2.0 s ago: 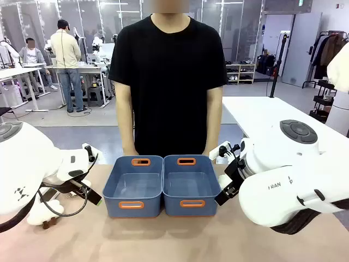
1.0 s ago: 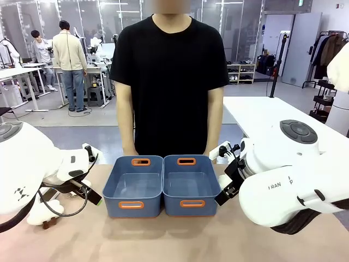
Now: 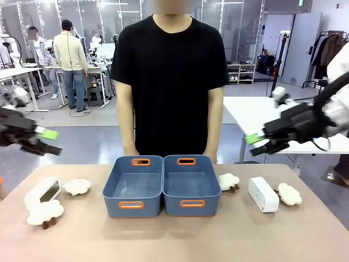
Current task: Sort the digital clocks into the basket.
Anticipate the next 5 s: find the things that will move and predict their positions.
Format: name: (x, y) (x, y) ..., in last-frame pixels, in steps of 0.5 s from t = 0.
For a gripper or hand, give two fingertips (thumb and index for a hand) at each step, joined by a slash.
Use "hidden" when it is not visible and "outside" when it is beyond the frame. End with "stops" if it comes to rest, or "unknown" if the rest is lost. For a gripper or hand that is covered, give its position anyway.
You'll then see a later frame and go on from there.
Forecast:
white plush sheep: (228, 182) (228, 182) (228, 182) (228, 183) (228, 183) (226, 181) (234, 149) (153, 144) (137, 185) stops
right gripper: (245, 140)/(251, 153) (341, 157)/(345, 179) outside outside outside outside outside outside outside outside outside
hand on the left: (137, 160)/(133, 167) (138, 160)/(133, 167) (141, 160)/(136, 167) (144, 160)/(139, 167) (147, 159)/(142, 166) (156, 158)/(151, 165) (159, 158)/(154, 165) (148, 156)/(143, 163) (139, 154)/(134, 160) (133, 157)/(129, 164) outside
hand on the right: (203, 158)/(208, 165) (204, 158)/(209, 165) (209, 164)/(214, 172) (214, 171)/(220, 180) (219, 177)/(226, 187) (220, 174)/(224, 183) (226, 143)/(239, 157) (152, 142)/(154, 153) (128, 180)/(135, 187) (143, 149)/(148, 159) (209, 148)/(213, 152)

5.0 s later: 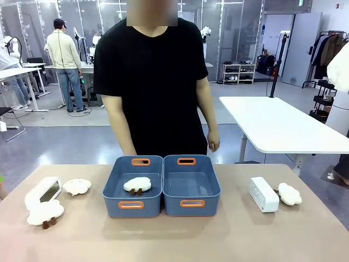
white digital clock: (43, 194) (43, 194) (43, 194) (43, 194) (41, 193) (35, 191) (30, 191) (32, 192) (33, 189) (38, 176) (85, 162)
white plush sheep: (77, 187) (77, 187) (77, 187) (77, 187) (77, 187) (76, 188) (92, 185) (141, 186) (147, 190) stops
left gripper: outside (34, 181)/(29, 179) (49, 185)/(29, 179) (53, 194)/(33, 188) (52, 198)/(35, 191) (45, 195)/(34, 188) (40, 195)/(30, 188) (43, 196)/(32, 189) (44, 193)/(33, 186) (49, 181)/(39, 173) (95, 167)/(85, 159)
hand on the left: outside outside (165, 158)/(160, 165) (161, 154)/(156, 161) (140, 160)/(134, 167) (100, 180)/(89, 190) (101, 180)/(94, 188) (151, 173)/(146, 183) (155, 165)/(149, 174) (155, 156)/(151, 163) (148, 154)/(143, 160)
hand on the right: (209, 148)/(213, 152) (214, 154)/(216, 157) (231, 162)/(235, 166) (226, 163)/(231, 167) (216, 161)/(220, 166) (198, 156)/(202, 164) (200, 156)/(204, 163) (209, 157)/(213, 164) (219, 162)/(223, 165) (220, 162)/(225, 166) (212, 160)/(218, 165)

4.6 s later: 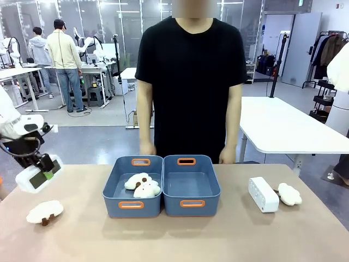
white digital clock: (39, 174) (97, 159) (155, 145) (186, 163) (196, 185) stops
white plush sheep: (289, 194) (289, 194) (289, 194) (289, 194) (289, 194) (289, 194) (289, 194) (289, 194) (285, 193) (269, 180) (235, 153)
left gripper: (50, 178)/(40, 171) (107, 164)/(96, 157) (163, 150)/(153, 142) (192, 166)/(181, 159) (198, 175)/(181, 167) (190, 170)/(172, 163) (170, 160)/(151, 160) (156, 154)/(139, 161) (153, 151)/(136, 159) (141, 138)/(125, 151) outside
hand on the left: (155, 154)/(151, 160) (146, 154)/(141, 160) (136, 153)/(131, 159) (140, 156)/(135, 162) (156, 155)/(152, 162) (162, 155)/(158, 162) (157, 154)/(152, 160) (141, 153)/(138, 160) (143, 153)/(139, 160) stops
hand on the right: (220, 162)/(225, 166) (210, 159)/(216, 164) (200, 156)/(206, 163) (206, 157)/(211, 164) (213, 162)/(218, 166) (222, 162)/(227, 166) (246, 161)/(254, 164) (278, 167)/(291, 173) (271, 186)/(289, 195) (257, 173)/(272, 182) (226, 146)/(240, 158)

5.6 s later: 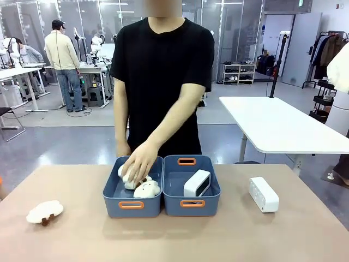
white digital clock: (263, 194) (263, 194) (263, 194) (263, 194) (263, 194) (263, 194) (262, 194) (261, 194) (232, 172) (200, 158) (184, 174)
white plush sheep: (129, 173) (129, 186) stops
white plush sheep: (45, 212) (45, 212) (45, 212) (45, 212) (45, 212) (45, 212) (45, 212) (45, 212) (45, 212) (45, 212) (63, 202)
right gripper: outside outside (287, 178)/(291, 180) (277, 191)/(281, 193) (267, 197)/(278, 197) (258, 201)/(279, 197) (255, 203)/(276, 198) (256, 204)/(270, 199) (228, 181)/(242, 178) (196, 166)/(210, 163) (182, 168)/(200, 168)
hand on the left: (131, 154)/(126, 160) (127, 153)/(123, 158) (150, 156)/(145, 163) (150, 158)/(145, 165) (146, 158)/(141, 166) (142, 159)/(137, 166) (135, 156)/(131, 162) (127, 150)/(123, 156) (92, 176)/(73, 184) (65, 200)/(36, 210) (78, 194)/(61, 207)
hand on the right: (122, 174)/(130, 182) (122, 180)/(132, 190) (183, 155)/(188, 159) (216, 158)/(219, 161) (216, 159)/(219, 164) (210, 158)/(214, 164) (210, 159)/(215, 165) (215, 162)/(220, 166) (197, 158)/(201, 164) (181, 155)/(185, 162) (180, 154)/(184, 162)

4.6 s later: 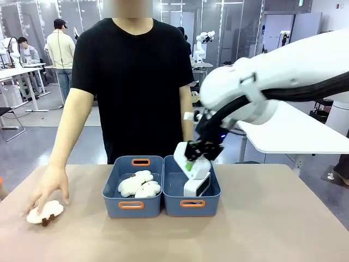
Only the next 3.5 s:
white digital clock: (192, 161) (182, 177) (175, 182) stops
white plush sheep: (45, 212) (68, 199) (111, 157) (125, 173) (136, 187) (133, 191) stops
right gripper: (188, 170)/(201, 166) (181, 168)/(200, 168) (214, 160)/(236, 164) outside outside outside outside outside
hand on the left: (67, 202)/(39, 214) (80, 192)/(67, 205) (118, 147)/(112, 161) (134, 162)/(128, 173) (148, 169)/(141, 177) (143, 153)/(139, 158) (118, 161)/(113, 166) (136, 159)/(131, 166)
hand on the right: (180, 154)/(184, 162) (180, 154)/(184, 162) (193, 157)/(197, 164) (207, 160)/(211, 165) (216, 161)/(220, 166) (204, 157)/(208, 165) (193, 156)/(198, 164) (197, 157)/(202, 164)

